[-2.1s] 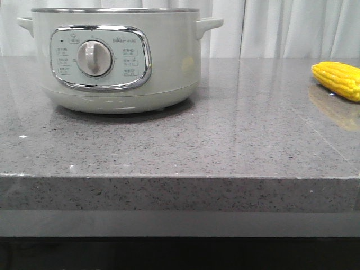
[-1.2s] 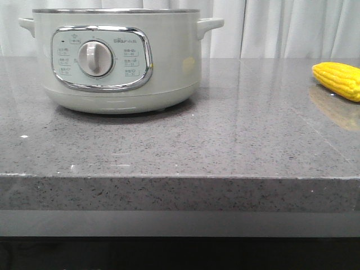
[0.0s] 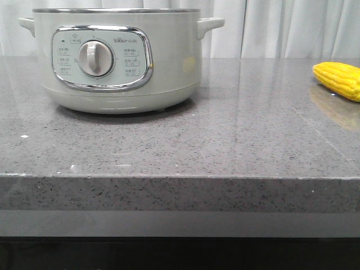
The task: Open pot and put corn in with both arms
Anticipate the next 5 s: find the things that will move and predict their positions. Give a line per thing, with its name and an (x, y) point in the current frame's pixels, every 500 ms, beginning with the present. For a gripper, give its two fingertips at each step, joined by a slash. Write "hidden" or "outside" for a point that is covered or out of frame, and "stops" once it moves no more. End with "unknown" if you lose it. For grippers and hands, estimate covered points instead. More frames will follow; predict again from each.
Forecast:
yellow corn cob: (343, 82) (343, 82) (343, 82) (343, 71) (343, 20) hidden hidden (154, 3) (143, 5) hidden hidden
robot's right gripper: outside (339, 42)/outside (329, 78)/outside (335, 87)/(359, 88) (331, 29)/(355, 30) outside outside (141, 5)/(164, 8) (141, 18)/(164, 21) (136, 17)/(168, 20) outside

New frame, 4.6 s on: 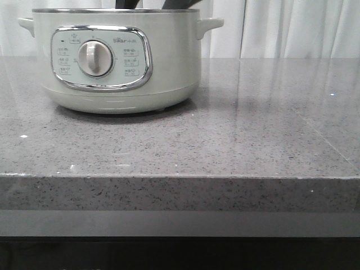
glass pot lid with metal rim: hidden hidden hidden hidden hidden hidden hidden hidden (122, 1) (116, 3) (114, 4)
robot's right gripper: (134, 10)/(167, 15) outside outside outside stops

